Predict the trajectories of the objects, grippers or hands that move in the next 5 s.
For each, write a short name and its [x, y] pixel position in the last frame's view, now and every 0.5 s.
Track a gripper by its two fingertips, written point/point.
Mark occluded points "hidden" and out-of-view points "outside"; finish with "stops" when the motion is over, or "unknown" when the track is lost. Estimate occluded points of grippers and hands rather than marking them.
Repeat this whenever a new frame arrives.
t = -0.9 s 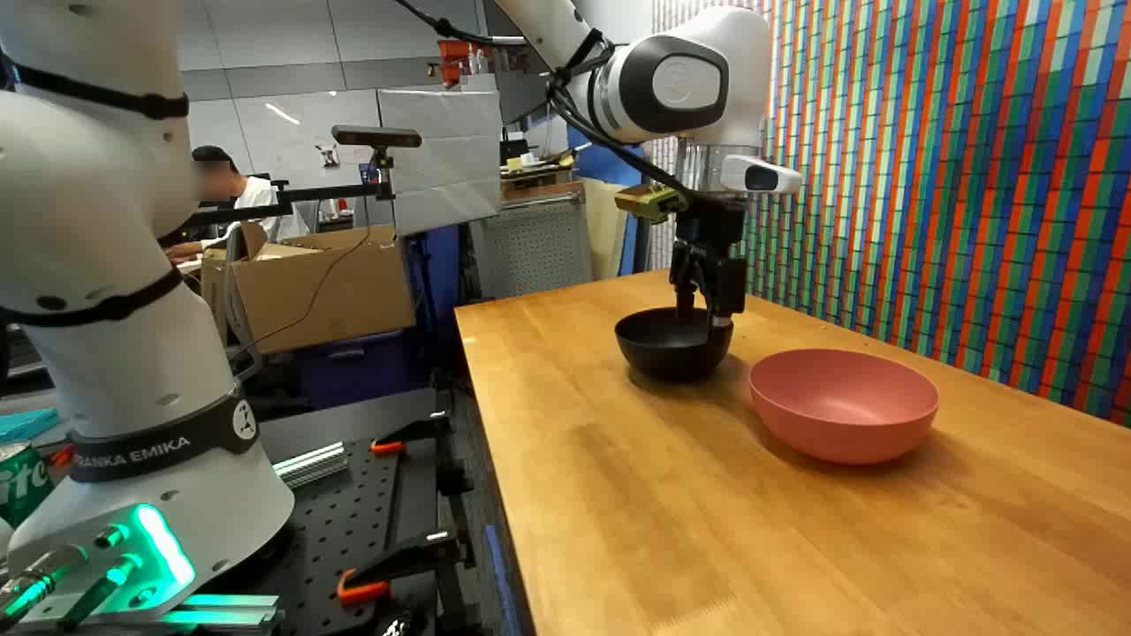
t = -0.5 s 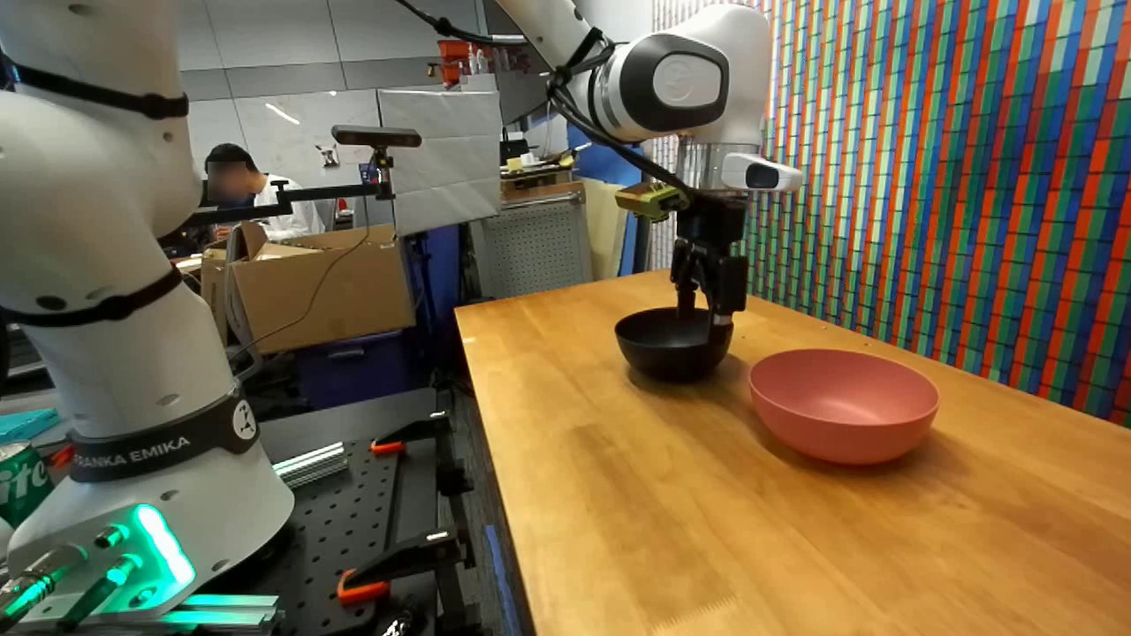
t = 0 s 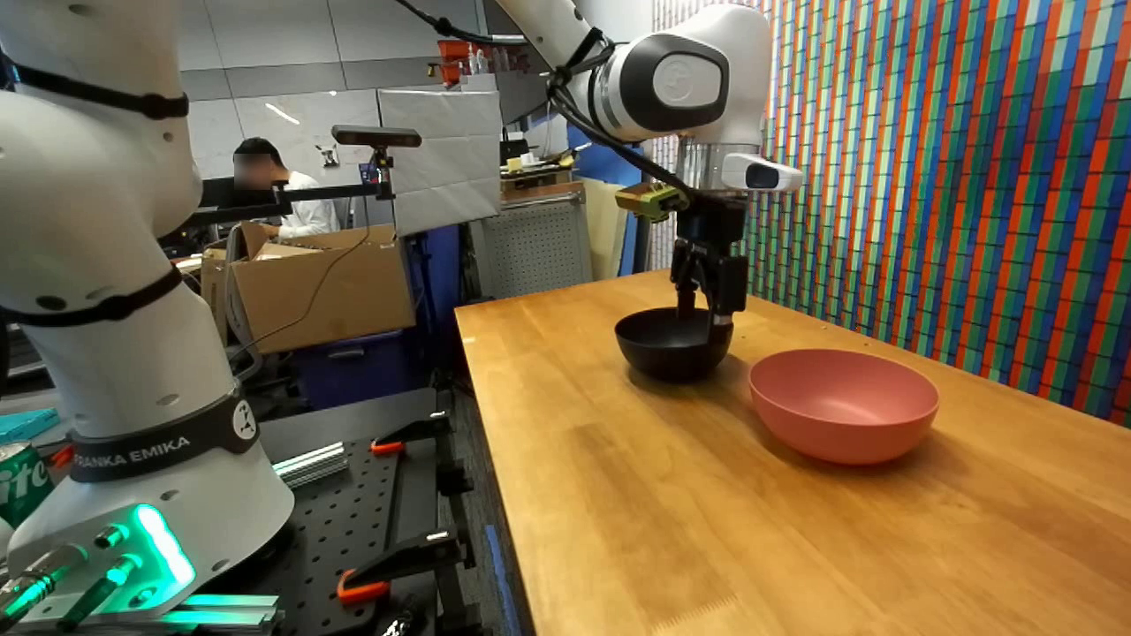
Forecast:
black bowl: [673, 345] [673, 344] [677, 341] [676, 343] [689, 336] [695, 334] [700, 329] [716, 307] [786, 306] [869, 311] [910, 324]
gripper: [715, 344]/[685, 322] [740, 314]/[705, 296] [724, 340]/[690, 321] [749, 369]/[708, 353] [730, 380]/[708, 370] [734, 357]/[727, 355] [740, 336]/[736, 335] [757, 311]/[754, 311] [818, 287]/[814, 286] [955, 313]/[949, 312] [935, 350]/[931, 347]

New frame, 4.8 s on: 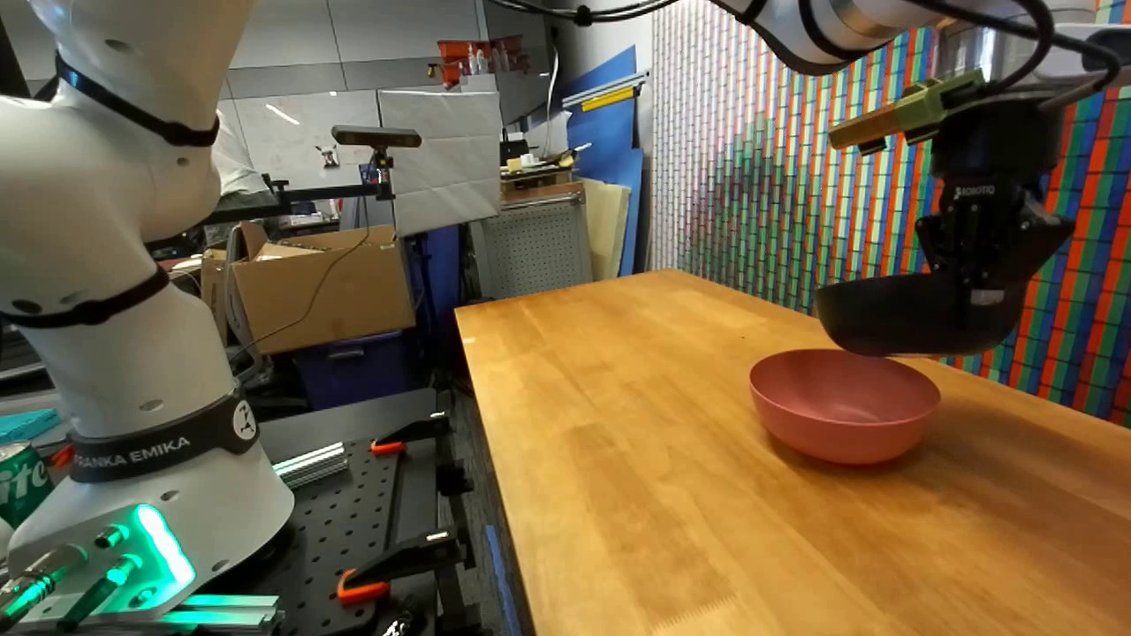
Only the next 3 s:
black bowl: [919, 314] [897, 338] [876, 361] [859, 383] [859, 392] stops
gripper: [973, 335]/[968, 334] [901, 362]/[898, 359] [902, 372]/[891, 363] [940, 362]/[891, 328] [908, 325]/[846, 296] [835, 277]/[782, 263] [817, 242]/[764, 233]

